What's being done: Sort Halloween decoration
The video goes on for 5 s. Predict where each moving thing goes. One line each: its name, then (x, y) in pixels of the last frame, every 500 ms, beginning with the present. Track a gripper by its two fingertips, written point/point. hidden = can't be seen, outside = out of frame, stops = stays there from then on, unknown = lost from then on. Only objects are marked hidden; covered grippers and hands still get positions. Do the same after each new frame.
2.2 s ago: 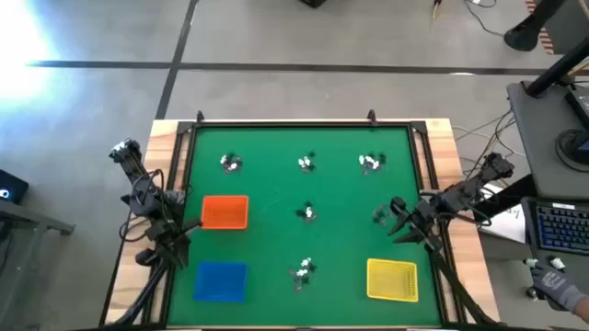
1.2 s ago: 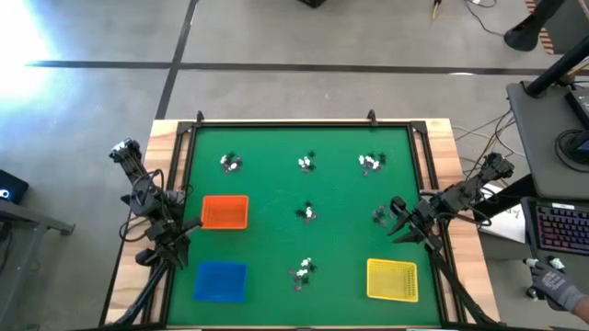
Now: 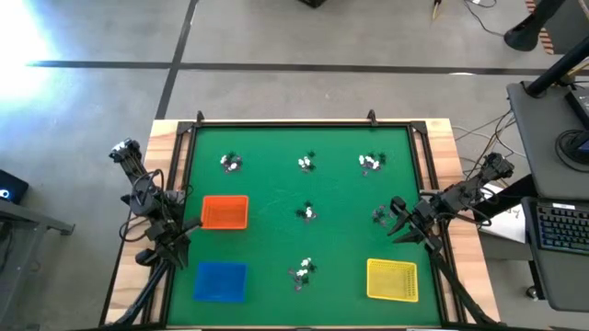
robot's left gripper: (185, 269)/(182, 271) (185, 269)/(182, 271) (185, 269)/(182, 271) (185, 269)/(182, 271) (186, 268)/(183, 270) (193, 262)/(191, 264) (194, 251)/(192, 254) (196, 238)/(194, 241) (192, 230)/(190, 233) (181, 225)/(179, 228) (210, 211)/(209, 213)
robot's right gripper: (389, 245)/(385, 239) (389, 245)/(385, 239) (387, 242)/(383, 237) (383, 234)/(380, 228) (384, 219)/(381, 216) (380, 202)/(378, 199) (380, 201)/(378, 199) (380, 195)/(378, 192) stops

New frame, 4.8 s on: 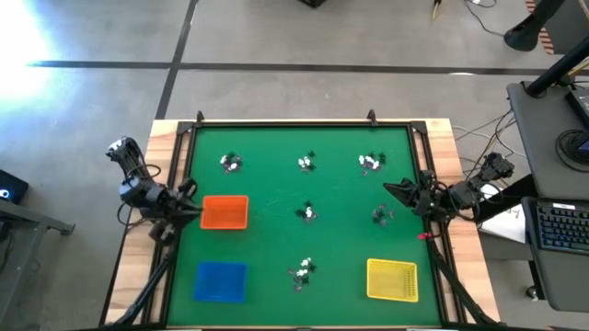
robot's left gripper: (203, 212)/(202, 215) (213, 204)/(211, 209) (210, 174)/(213, 179) (206, 169)/(207, 173) (193, 154)/(194, 160) (184, 145)/(184, 151) (182, 152)/(182, 156) (191, 164)/(191, 168) (196, 157)/(197, 162) stops
robot's right gripper: (380, 191)/(379, 188) (380, 191)/(379, 189) (380, 189)/(379, 187) (380, 189)/(379, 187) (383, 181)/(383, 178) (398, 171)/(396, 168) (382, 185)/(380, 180) (346, 185)/(347, 178) (338, 172)/(342, 166) (342, 168)/(346, 163) (337, 161)/(341, 156)

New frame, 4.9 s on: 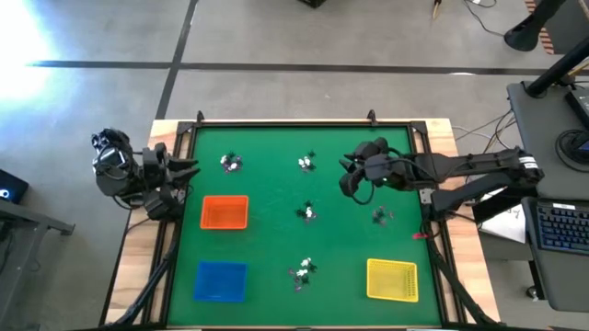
robot's left gripper: (199, 162)/(201, 169) (187, 144)/(189, 150) (187, 149)/(188, 155) (199, 159)/(201, 166) (181, 132)/(185, 137) (171, 114)/(176, 118) (174, 98)/(180, 99) (209, 108)/(214, 110) (221, 134)/(224, 138) (219, 158)/(224, 166) (220, 160)/(224, 167)
robot's right gripper: (338, 161)/(342, 156) (335, 159)/(339, 155) (327, 161)/(331, 157) (327, 165)/(331, 160) (336, 172)/(339, 167) (345, 172)/(348, 167) (345, 171)/(348, 166) (343, 177)/(346, 172) (342, 176)/(346, 172) stops

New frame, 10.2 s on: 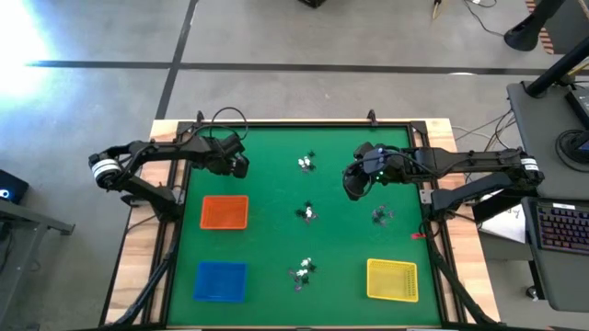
robot's left gripper: (226, 170)/(226, 170) (230, 167)/(230, 167) (229, 190)/(229, 190) (228, 203)/(228, 203) (228, 203)/(228, 204) (225, 207)/(225, 208) (235, 198)/(236, 202) stops
robot's right gripper: (343, 172)/(346, 168) (343, 172)/(346, 168) (343, 171)/(347, 167) (343, 170)/(347, 167) (342, 170)/(347, 167) (343, 170)/(347, 167) (337, 183)/(341, 180) (333, 194)/(338, 192) (313, 203)/(317, 201) (307, 209)/(311, 207) (306, 211)/(310, 210)

